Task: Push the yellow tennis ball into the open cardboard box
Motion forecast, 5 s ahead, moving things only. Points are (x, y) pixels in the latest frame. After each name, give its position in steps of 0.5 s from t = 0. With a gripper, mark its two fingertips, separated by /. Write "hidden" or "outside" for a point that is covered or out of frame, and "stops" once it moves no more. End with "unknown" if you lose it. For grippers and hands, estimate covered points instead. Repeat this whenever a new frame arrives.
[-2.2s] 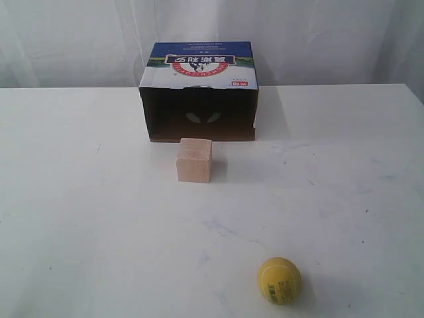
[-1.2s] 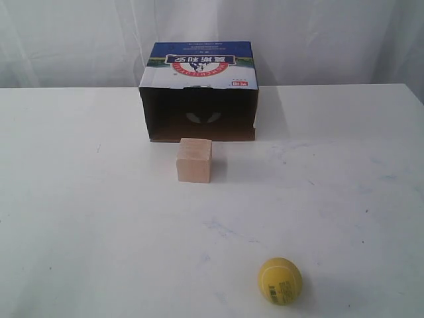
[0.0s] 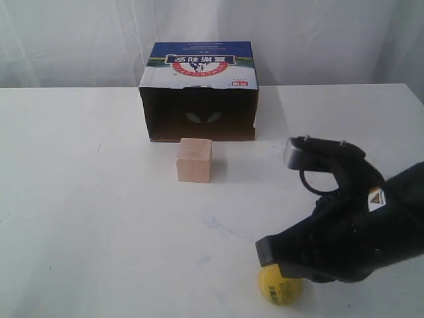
yellow tennis ball: (280, 281) (280, 281) (280, 281) (280, 282) (276, 276) (269, 262) (269, 252) (264, 244) (254, 235) (249, 227) (250, 219)
robot's right gripper: (282, 267)/(282, 267) (277, 277)/(277, 276) (274, 269)/(274, 269) (283, 294)/(283, 294) (275, 291)/(275, 291) (265, 253)/(265, 253) (261, 230)/(261, 230) (264, 238)/(264, 238) (253, 234)/(253, 234) (246, 224)/(247, 224) (256, 207)/(256, 207)

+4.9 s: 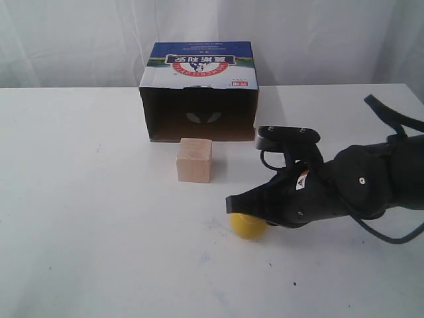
yellow tennis ball: (249, 221) (257, 209) (265, 189) (266, 169) (263, 158) (263, 149) (265, 142) (267, 139) stops
robot's right gripper: (257, 211)/(257, 211) (252, 185)/(252, 185) (281, 182)/(281, 182) (281, 162)/(281, 162) (278, 156)/(278, 156) (277, 155)/(277, 155) (275, 146)/(275, 146) (321, 99)/(321, 99) (311, 100)/(311, 100) (312, 101)/(312, 101) (274, 115)/(274, 115)

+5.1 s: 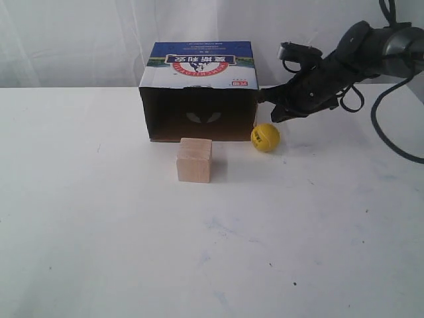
yellow tennis ball: (266, 137) (266, 139) (255, 139) (252, 139) (249, 137) (245, 136) (243, 136) (240, 135) (243, 138) (248, 138) (246, 124)
robot's right gripper: (272, 119)/(272, 119) (268, 134)/(268, 134) (243, 133)/(243, 133) (242, 130)/(242, 130) (237, 121)/(237, 121) (253, 147)/(253, 147) (250, 143)/(250, 143) (238, 137)/(238, 137) (239, 147)/(239, 147) (249, 157)/(249, 157) (233, 120)/(234, 120)

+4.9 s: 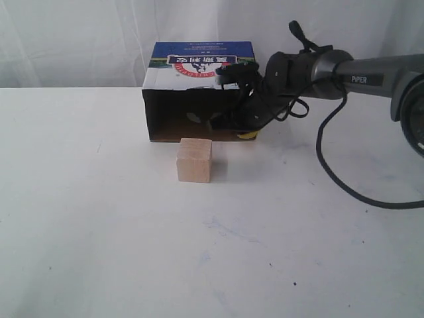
yellow tennis ball: (246, 127) (245, 113) (246, 126) (245, 127) (244, 133) (248, 140) (259, 149) (267, 154) (270, 153) (258, 151) (253, 150)
robot's right gripper: (236, 133)/(236, 133) (232, 107)/(232, 107) (233, 131)/(233, 131) (229, 129)/(229, 129) (228, 141)/(228, 141) (228, 142)/(229, 142) (235, 134)/(235, 134) (278, 155)/(278, 155) (268, 141)/(268, 141) (247, 128)/(247, 128) (246, 150)/(246, 150)

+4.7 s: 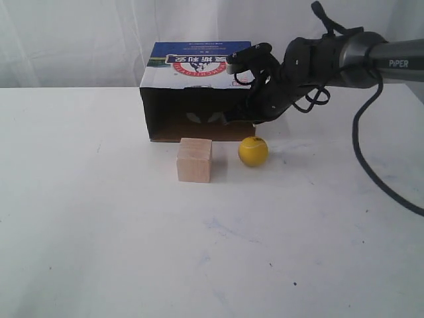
yellow tennis ball: (253, 151) (252, 149) (249, 143) (235, 143) (221, 133) (211, 111) (201, 90) (186, 90) (171, 95) (189, 96) (194, 93)
robot's right gripper: (246, 119)/(246, 119) (246, 169)/(246, 169) (271, 159)/(271, 159) (263, 151)/(263, 151) (232, 162)/(232, 162) (233, 152)/(233, 152) (290, 140)/(290, 140) (351, 85)/(351, 85) outside outside outside

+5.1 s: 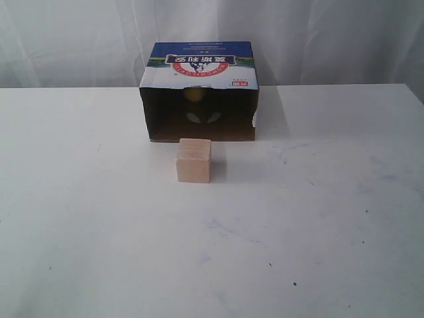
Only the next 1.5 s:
yellow tennis ball: (194, 92) (184, 87) (185, 91) (187, 93)

